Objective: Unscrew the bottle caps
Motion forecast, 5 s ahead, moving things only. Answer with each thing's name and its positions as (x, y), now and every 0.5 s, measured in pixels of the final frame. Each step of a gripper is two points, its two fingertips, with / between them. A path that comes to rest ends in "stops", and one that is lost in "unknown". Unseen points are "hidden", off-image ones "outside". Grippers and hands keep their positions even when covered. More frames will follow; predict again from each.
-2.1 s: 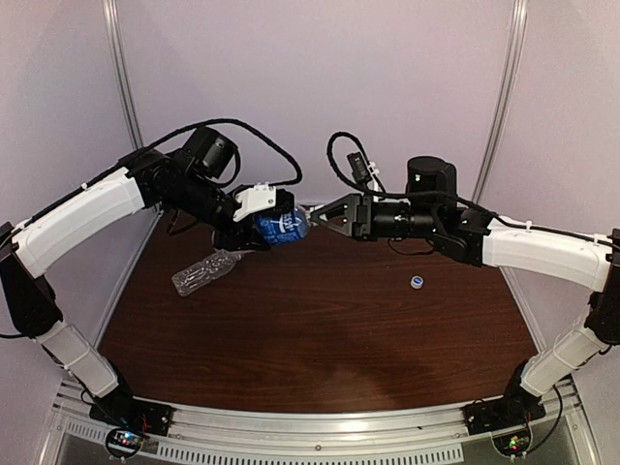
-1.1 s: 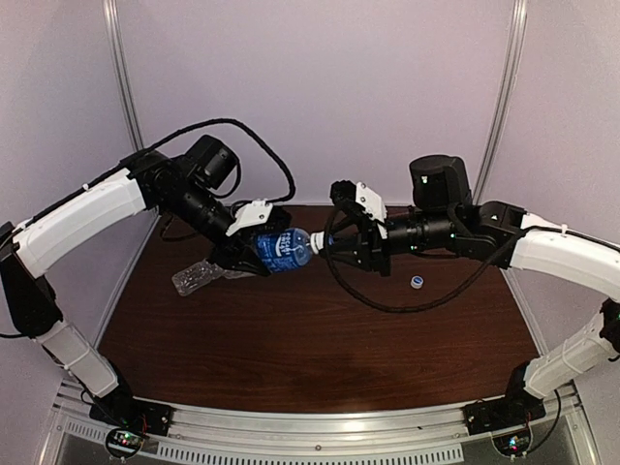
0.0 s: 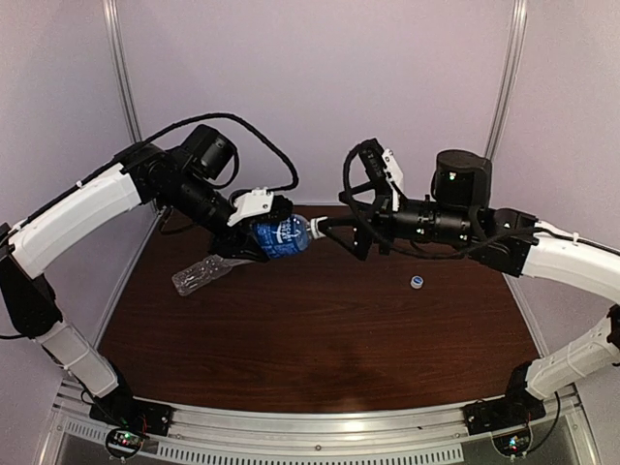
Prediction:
clear plastic bottle with blue label: (263, 240) (263, 229) (263, 229) (263, 231) (268, 244) (272, 257) (271, 262) (265, 259) (268, 244) stops
white and blue bottle cap: (319, 228) (320, 214) (320, 213) (321, 216) (327, 233) (333, 250) (333, 256) (325, 252) (327, 232) stops
left gripper: (268, 261)/(263, 222) (269, 250)/(263, 211) (269, 250)/(263, 211) (270, 252)/(263, 213) (273, 265)/(268, 226) (277, 278)/(272, 238) (276, 284)/(271, 244) (269, 280)/(265, 241) (272, 263)/(267, 226) stops
right gripper: (318, 226)/(339, 197) (321, 210)/(326, 206) (317, 215)/(321, 210) (320, 217)/(323, 212) (326, 238)/(328, 225) (333, 259)/(333, 239) (337, 274)/(337, 237) (337, 274)/(338, 218) (321, 204)/(331, 200) (319, 222)/(324, 219) (323, 231)/(327, 223)

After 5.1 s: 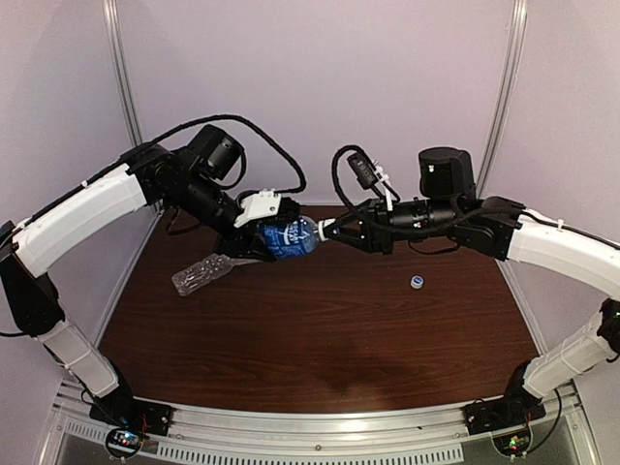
clear plastic bottle with blue label: (268, 241) (274, 252) (275, 255) (266, 258) (266, 237) (264, 225) (263, 225) (263, 225) (264, 229) (264, 238) (242, 280)
white and blue bottle cap: (328, 230) (333, 245) (335, 249) (326, 252) (324, 225) (322, 210) (322, 210) (322, 210) (332, 211) (360, 214) (395, 266)
left gripper: (275, 261)/(269, 223) (279, 272)/(274, 233) (280, 276)/(275, 237) (270, 279)/(266, 240) (271, 257)/(265, 220) (270, 244)/(264, 207) (270, 244)/(263, 207) (270, 245)/(263, 208) (270, 248)/(263, 212) (268, 257)/(263, 221) (240, 295)/(241, 267)
right gripper: (324, 233)/(328, 224) (330, 254)/(333, 234) (336, 258)/(337, 231) (340, 252)/(350, 192) (326, 210)/(338, 191) (319, 209)/(325, 206) (318, 212)/(323, 209) (321, 207)/(324, 205) (330, 208)/(334, 205) (355, 212)/(360, 208) (392, 271)/(393, 262)

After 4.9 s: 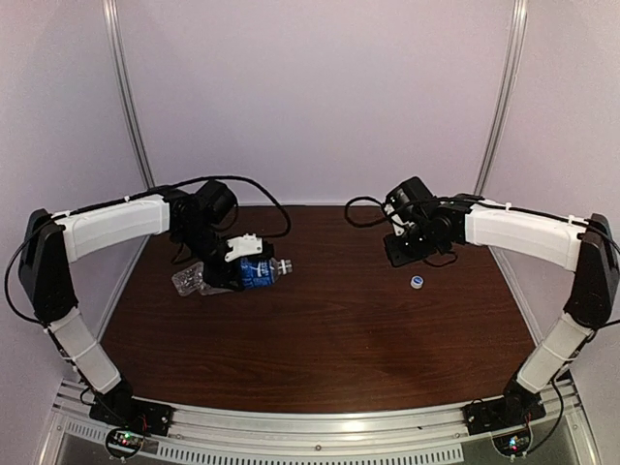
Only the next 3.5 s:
clear plastic bottle with blue label: (243, 275) (237, 298) (239, 308) stops
white and blue bottle cap: (396, 261) (390, 288) (393, 295) stops
left gripper: (241, 291)/(242, 262) (235, 314)/(238, 288) (234, 323)/(239, 297) (236, 322)/(241, 295) (237, 321)/(242, 293) (231, 283)/(234, 254) (172, 227)/(179, 219) (169, 260)/(175, 251)
right gripper: (393, 266)/(394, 257) (389, 291)/(389, 282) (386, 300)/(397, 291) (380, 296)/(383, 280) (375, 291)/(369, 269) (402, 245)/(398, 231) (486, 251)/(490, 238) (499, 273)/(508, 262)

